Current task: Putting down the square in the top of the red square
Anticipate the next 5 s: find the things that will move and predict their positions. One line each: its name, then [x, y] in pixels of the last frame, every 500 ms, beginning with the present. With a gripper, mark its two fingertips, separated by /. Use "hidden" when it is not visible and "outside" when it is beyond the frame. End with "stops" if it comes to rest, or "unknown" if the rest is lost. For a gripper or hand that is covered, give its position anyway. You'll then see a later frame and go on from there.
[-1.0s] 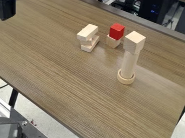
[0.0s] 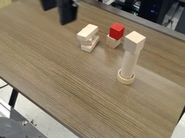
plain wooden cube: [134, 43] [134, 43] [134, 43] [134, 43] [134, 43] [134, 43] [129, 40] [128, 26] [123, 24] [122, 20] [117, 18]
black robot gripper: [45, 10]/[62, 25] [79, 13]/[102, 28] [102, 17]/[127, 30] [113, 23]/[136, 37] [120, 31]/[143, 46] [119, 41]/[136, 53] [116, 42]/[131, 52] [115, 28]/[130, 37] [112, 27]/[125, 34] [112, 23]/[125, 29] [107, 20]/[120, 27]

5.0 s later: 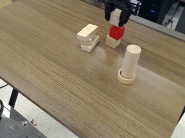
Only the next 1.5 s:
plain wooden cube: [117, 18] [117, 19] [117, 21] [116, 22]
black robot gripper: [107, 20]/[120, 27] [105, 22]/[120, 29] [103, 24]/[120, 32] [102, 25]/[120, 33]

